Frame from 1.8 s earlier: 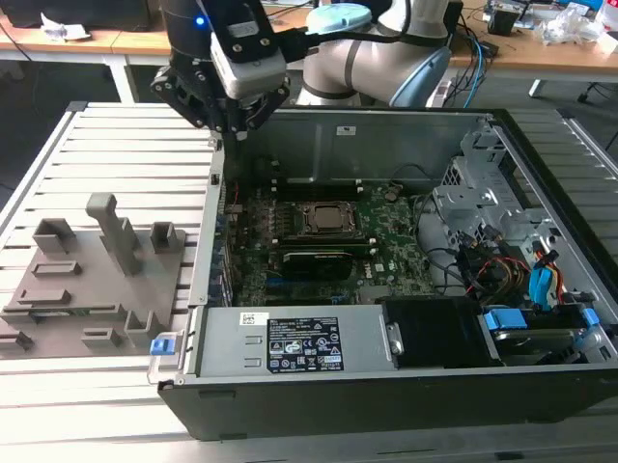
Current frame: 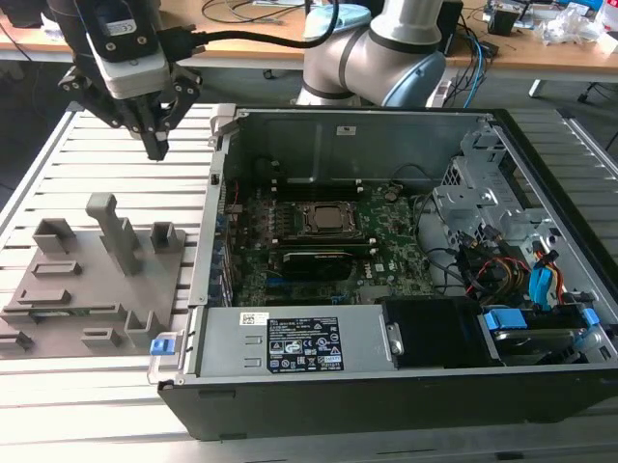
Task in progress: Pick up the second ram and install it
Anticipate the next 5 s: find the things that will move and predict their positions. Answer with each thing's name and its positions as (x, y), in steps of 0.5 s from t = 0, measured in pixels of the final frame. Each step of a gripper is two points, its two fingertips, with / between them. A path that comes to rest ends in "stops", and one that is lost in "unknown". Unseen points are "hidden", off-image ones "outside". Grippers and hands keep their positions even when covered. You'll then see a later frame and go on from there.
gripper: (153, 162)/(153, 162) (137, 162)/(136, 162) (109, 163)/(108, 163) (90, 164)/(89, 164) (69, 164)/(69, 164) (54, 165)/(54, 165) (44, 166)/(43, 166) (24, 181)/(23, 181) stops

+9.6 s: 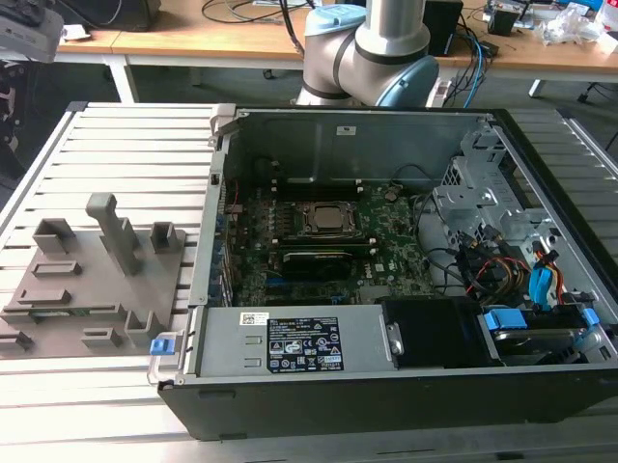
gripper: (8, 184)/(8, 185) (7, 185)/(7, 185) (5, 188)/(4, 189) (6, 187)/(3, 190) (10, 182)/outside (10, 184)/outside (13, 191)/(2, 206) (15, 195)/(4, 209) (18, 199)/(7, 213) (19, 202)/(9, 216) (20, 205)/(10, 219)

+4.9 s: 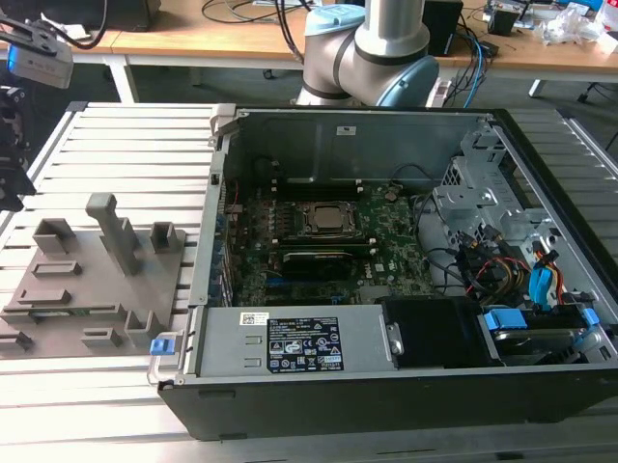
gripper: (20, 204)/(10, 219) (22, 208)/(12, 222) (24, 211)/(13, 225) (25, 213)/(15, 227) (27, 216)/(17, 230) (29, 219)/(19, 233) (31, 222)/(21, 236) (33, 225)/(24, 239) (35, 227)/(25, 241) (36, 229)/(27, 243) (37, 231)/(28, 245)

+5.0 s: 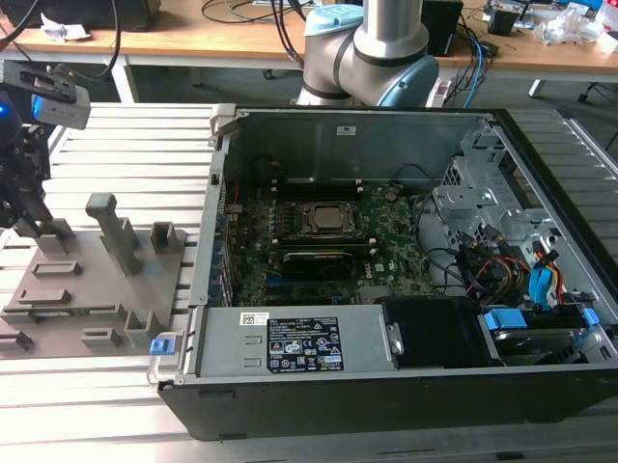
gripper: (37, 231)/(28, 245) (39, 234)/(30, 248) (42, 238)/(33, 251) (45, 241)/(36, 255) (47, 244)/(38, 258) (48, 247)/(40, 261) (50, 249)/(41, 263) (51, 252)/(43, 266) (53, 256)/(45, 269) (55, 259)/(47, 272) (57, 261)/(49, 275)

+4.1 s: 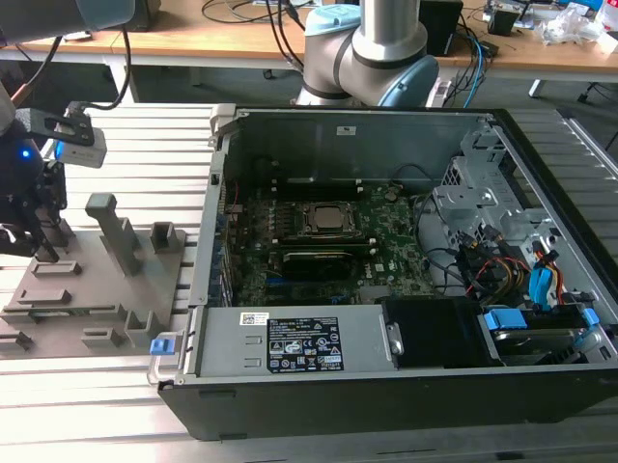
gripper: (54, 256)/(46, 270) (55, 259)/(47, 273) (57, 262)/(49, 275) (61, 269)/(53, 283) (57, 284)/(49, 298) (58, 297)/(50, 312) (62, 306)/(55, 321) (66, 313)/(60, 327) (68, 315)/(62, 330) (68, 316)/(62, 329) (66, 321)/(64, 324)

